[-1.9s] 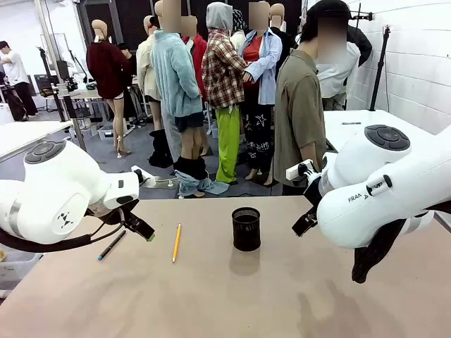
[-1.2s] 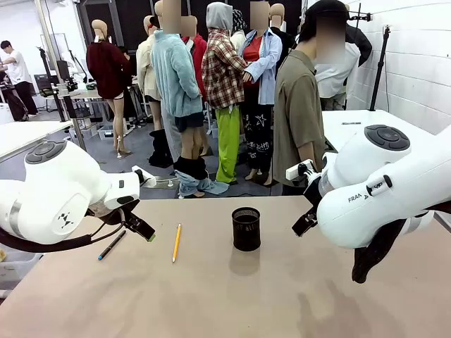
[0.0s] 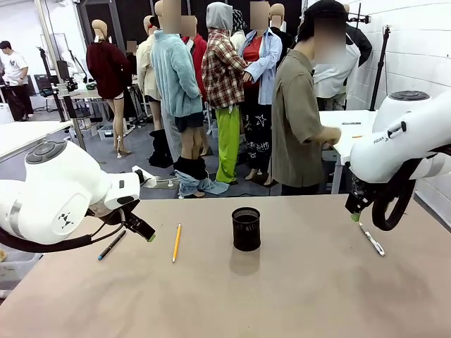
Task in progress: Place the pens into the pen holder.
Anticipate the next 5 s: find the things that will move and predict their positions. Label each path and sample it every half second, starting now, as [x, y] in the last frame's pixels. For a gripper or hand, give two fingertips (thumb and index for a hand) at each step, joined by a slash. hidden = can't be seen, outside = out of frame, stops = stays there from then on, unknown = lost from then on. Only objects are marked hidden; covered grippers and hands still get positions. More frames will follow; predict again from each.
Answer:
white pen with silver clip: [372, 239] [372, 239] [372, 239] [373, 239] [372, 240] [354, 233] [300, 200] [260, 182] [247, 186] [240, 194] [240, 208]
dark pen with white end: hidden hidden [379, 117] [353, 119] hidden hidden hidden hidden hidden hidden hidden
hand on the left: [337, 137]/[335, 142] [367, 138]/[371, 142] [377, 126]/[383, 126] [352, 119]/[356, 120] [345, 117]/[347, 121] [368, 123]/[373, 123] outside outside outside outside [355, 119]/[359, 122]
robot's right gripper: [383, 211]/[356, 219] [383, 225]/[357, 232] [383, 233]/[358, 239] [377, 236]/[363, 239] [370, 239]/[367, 239] [348, 230]/[346, 231] [300, 200]/[299, 202] [257, 182]/[257, 184] [241, 183]/[241, 185] [236, 194]/[235, 196] [236, 203]/[236, 205]

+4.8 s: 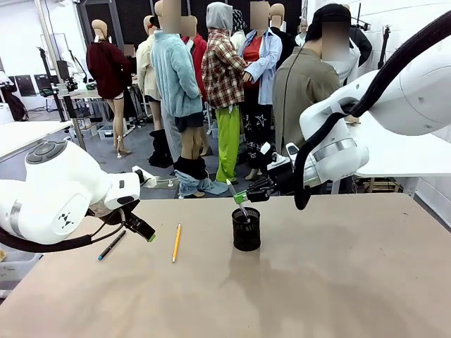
white pen with silver clip: [238, 201] [242, 219] [242, 223] stops
short yellow pencil: hidden hidden hidden [341, 123] [326, 128] [302, 140] [290, 154] [292, 165] [285, 170] [278, 172] [280, 172]
black pen with pink end: hidden hidden hidden [341, 123] [327, 128] [303, 141] [291, 154] [293, 165] [287, 169] [280, 170] [282, 170]
dark pen with white end: hidden hidden hidden [341, 123] [327, 128] [303, 141] [292, 155] [294, 166] [288, 170] [281, 170] [283, 170]
hand on the left: [355, 119]/[359, 122] outside outside [326, 147]/[323, 152] [250, 183]/[246, 189] [241, 188]/[237, 194] [236, 193]/[233, 199] [234, 198]/[230, 204] [228, 201]/[224, 208] outside outside
hand on the right: outside outside outside [345, 120]/[345, 127] [335, 125]/[330, 132] [310, 141]/[304, 145] [298, 156]/[291, 159] [298, 169]/[294, 171] [288, 172]/[288, 177] [277, 171]/[282, 178] [287, 169]/[285, 178]
robot's left gripper: [152, 238]/[130, 224] [152, 238]/[130, 224] [152, 238]/[130, 224] [152, 238]/[131, 224] [152, 238]/[131, 224] [152, 238]/[131, 224] [169, 234]/[148, 223] [180, 234]/[158, 225] [188, 243]/[166, 235] [185, 244]/[168, 240] [183, 243]/[177, 242]
robot's right gripper: [236, 199]/[235, 201] [242, 201]/[240, 207] [297, 187]/[286, 194] [346, 207]/[328, 213] [358, 205]/[340, 211] stops

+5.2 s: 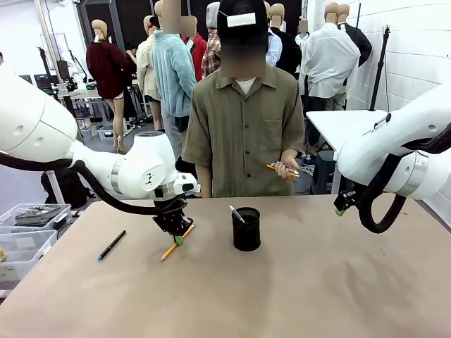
long yellow pencil: [178, 243] [182, 234] [200, 214] [208, 196] [147, 194] [124, 191] [167, 173] [219, 168] [240, 170] [246, 177] [249, 186]
short yellow pencil: [283, 171] [283, 174] [275, 177] [264, 180] [251, 199] [250, 220] [251, 225] stops
black pen with pink end: [285, 169] [285, 172] [277, 175] [267, 178] [251, 198] [249, 221] [250, 230] stops
dark pen with white end: [285, 169] [285, 172] [277, 175] [266, 178] [250, 198] [246, 223] [247, 231] stops
hand on the right: [297, 168]/[288, 177] [293, 172]/[287, 180] [280, 168]/[275, 177] [264, 165]/[261, 175] [242, 180]/[244, 190] [240, 191]/[254, 204] [267, 194]/[281, 203] outside outside outside outside
robot's left gripper: [180, 242]/[177, 242] [183, 234]/[182, 233] [208, 212]/[206, 211] [210, 197]/[210, 196] [140, 192]/[140, 191] [116, 194]/[116, 193] [169, 174]/[169, 173] [225, 167]/[225, 166] [241, 173]/[241, 172] [247, 184]/[247, 182] [249, 189]/[249, 187]

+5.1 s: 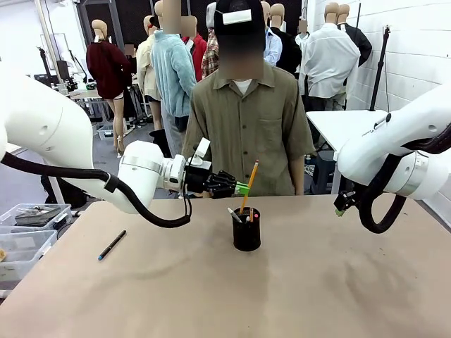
long yellow pencil: [249, 188] [251, 194] [252, 199] [253, 208] [254, 216] stops
robot's left gripper: [249, 191]/[249, 190] [251, 198]/[251, 196] [251, 204]/[251, 203] [241, 201]/[242, 192] [184, 183]/[180, 174] [137, 218]/[127, 212] [117, 236]/[104, 233] [123, 233]/[110, 230] [122, 243]/[110, 241] [119, 244]/[112, 243] [114, 245]/[111, 244]

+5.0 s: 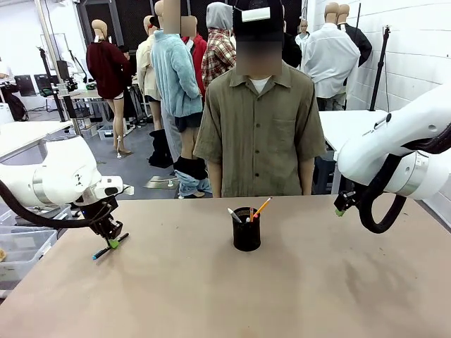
black pen with blue end: [111, 246] [128, 226] [166, 198] [208, 181] [239, 181] [252, 191] [254, 199] [252, 203] [249, 221] stops
robot's left gripper: [114, 245]/[111, 244] [130, 226]/[128, 225] [171, 194]/[170, 193] [211, 180]/[210, 179] [242, 181]/[242, 179] [255, 191]/[255, 189] [255, 199]/[255, 197] [253, 205]/[253, 203] [248, 204]/[248, 196] [223, 188]/[221, 179] [167, 195]/[161, 187]

